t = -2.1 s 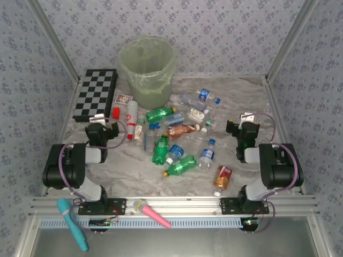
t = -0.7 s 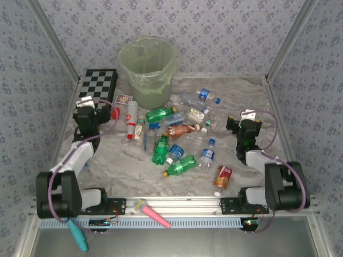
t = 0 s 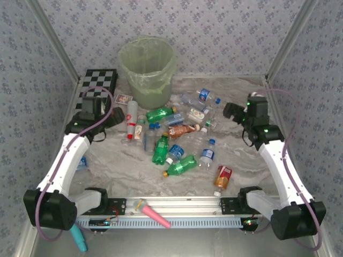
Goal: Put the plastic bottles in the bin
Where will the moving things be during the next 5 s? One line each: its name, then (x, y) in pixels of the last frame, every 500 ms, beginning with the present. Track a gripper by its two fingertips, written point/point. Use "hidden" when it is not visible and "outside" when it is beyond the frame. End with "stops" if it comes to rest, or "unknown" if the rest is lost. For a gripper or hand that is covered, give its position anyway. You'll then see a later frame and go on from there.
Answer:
amber bottle with red label: (222, 179) (222, 179) (223, 179) (223, 178) (210, 126) (197, 74) (171, 45) (161, 43) (156, 57) hidden hidden
robot's left gripper: (99, 123)/(118, 114) (114, 132)/(133, 126) (118, 133)/(137, 129) (117, 130)/(137, 126) (117, 126)/(136, 122) (110, 122)/(131, 117) (100, 124)/(121, 118) (98, 128)/(119, 121) (97, 129)/(118, 122) (95, 131)/(116, 122) (79, 152)/(93, 136)
robot's right gripper: (230, 108)/(249, 115) (214, 147)/(235, 152) (219, 173)/(235, 180) (220, 174)/(229, 178) (224, 137)/(233, 142) (202, 70)/(211, 74) (171, 40)/(179, 43) (159, 36)/(167, 40) (152, 40)/(164, 45) (150, 39)/(166, 45) (159, 47)/(176, 52)

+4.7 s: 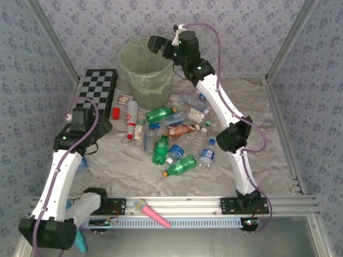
clear bottle with blue label: (81, 162) (81, 162) (81, 162) (82, 162) (84, 154) (94, 125) (110, 70) (124, 43) (131, 43) hidden hidden
robot's left gripper: (86, 137)/(104, 125) (76, 160)/(89, 144) (71, 172)/(83, 155) (83, 174)/(93, 158) (86, 169)/(92, 159) (90, 130)/(99, 121) (107, 72)/(115, 63) (122, 45)/(129, 35) (125, 44)/(134, 30) (123, 47)/(134, 31) (119, 60)/(134, 47)
robot's right gripper: (151, 40)/(167, 46) (168, 55)/(185, 60) (176, 63)/(193, 67) (178, 66)/(195, 71) (179, 68)/(195, 73) (185, 74)/(202, 79) (192, 77)/(210, 82) (198, 79)/(216, 85) (200, 83)/(218, 89) (199, 84)/(217, 90) (196, 87)/(214, 92)

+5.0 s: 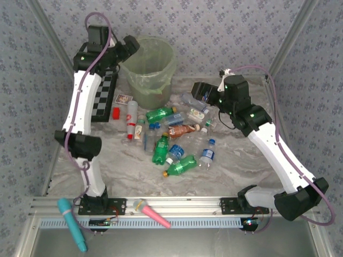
white bottle with red cap: (131, 119) (131, 119) (131, 119) (131, 119) (131, 120) (130, 123) (117, 105) (115, 69) (125, 41) (140, 50) hidden
robot's left gripper: (119, 59)/(134, 46) (110, 113)/(127, 103) (114, 124)/(127, 117) (120, 115)/(132, 110) (125, 119)/(135, 115) (126, 120)/(133, 117) (112, 109)/(120, 105) (104, 65)/(111, 59) (122, 40)/(125, 31) (127, 42)/(131, 30) (126, 47)/(133, 31)
robot's right gripper: (196, 87)/(214, 92) (190, 87)/(209, 93) (186, 86)/(204, 90) (190, 86)/(209, 90) (192, 87)/(211, 92) (192, 87)/(211, 92) (191, 88)/(210, 93) (191, 88)/(210, 93) (193, 88)/(212, 93) (197, 90)/(216, 95) (197, 90)/(216, 95)

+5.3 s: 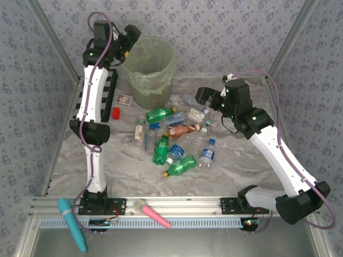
clear bottle with blue cap and label: (207, 155) (207, 155) (207, 155) (208, 155) (210, 148) (210, 118) (193, 91) (175, 63) (159, 44) (154, 55) hidden
robot's left gripper: (127, 51)/(137, 34) (129, 64)/(145, 52) (132, 90)/(148, 82) (129, 88)/(147, 80) (128, 88)/(145, 80) (124, 87)/(142, 79) (117, 87)/(135, 78) (112, 93)/(131, 84) (108, 95)/(127, 86) stops
robot's right gripper: (201, 92)/(219, 98) (209, 107)/(224, 114) (209, 142)/(220, 147) (204, 150)/(215, 156) (208, 150)/(216, 154) (210, 106)/(218, 111) (191, 52)/(198, 58) (164, 34)/(170, 41) (158, 38)/(165, 44) (149, 42)/(165, 49) (149, 42)/(165, 49)

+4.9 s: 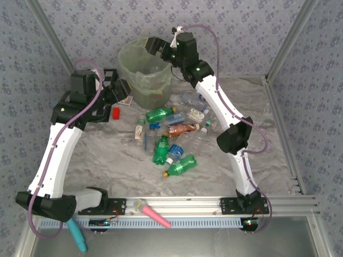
clear bottle with white label and green neck: (139, 131) (139, 131) (139, 131) (139, 131) (139, 131) (134, 132) (122, 116) (118, 65) (125, 38) (129, 40) (136, 49)
robot's left gripper: (107, 96)/(125, 87) (108, 101)/(126, 91) (114, 125)/(131, 117) (126, 131)/(140, 125) (132, 134)/(145, 130) (130, 137)/(141, 135) (117, 122)/(128, 119) (110, 65)/(121, 60) (117, 39)/(129, 36) (122, 42)/(133, 40) (123, 42)/(138, 39)
robot's right gripper: (149, 42)/(165, 49) (150, 44)/(166, 51) (162, 57)/(179, 62) (176, 75)/(194, 79) (183, 80)/(202, 85) (183, 80)/(202, 85) (183, 81)/(201, 86) (183, 82)/(201, 87) (188, 81)/(207, 85) stops

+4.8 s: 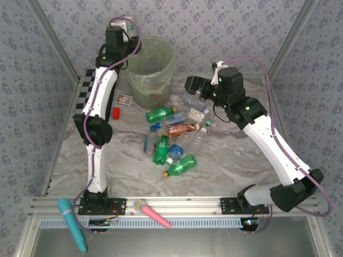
clear bottle with white label and green neck: (132, 42) (142, 59) (152, 76) (154, 79) (154, 79) (154, 79) (154, 79) (154, 79) (154, 79) (154, 79) hidden
green bottle with yellow cap: (181, 166) (181, 166) (181, 166) (181, 166) (181, 166) (181, 166) (181, 167) (181, 168) (181, 168) (179, 158) (170, 117)
robot's left gripper: (124, 42)/(136, 40) (121, 42)/(140, 39) (128, 45)/(147, 43) (130, 76)/(148, 73) (136, 122)/(152, 119) (159, 138)/(173, 144) (178, 153)/(187, 163) (180, 160)/(187, 170) (180, 161)/(187, 171) (180, 154)/(187, 163) (168, 109)/(178, 115)
robot's right gripper: (190, 80)/(209, 85) (189, 82)/(208, 87) (189, 86)/(208, 90) (190, 91)/(208, 96) (190, 96)/(208, 100) (209, 109)/(228, 115) (223, 126)/(242, 133) (226, 131)/(245, 139) (226, 132)/(245, 140) (225, 129)/(244, 137) (217, 111)/(236, 120)

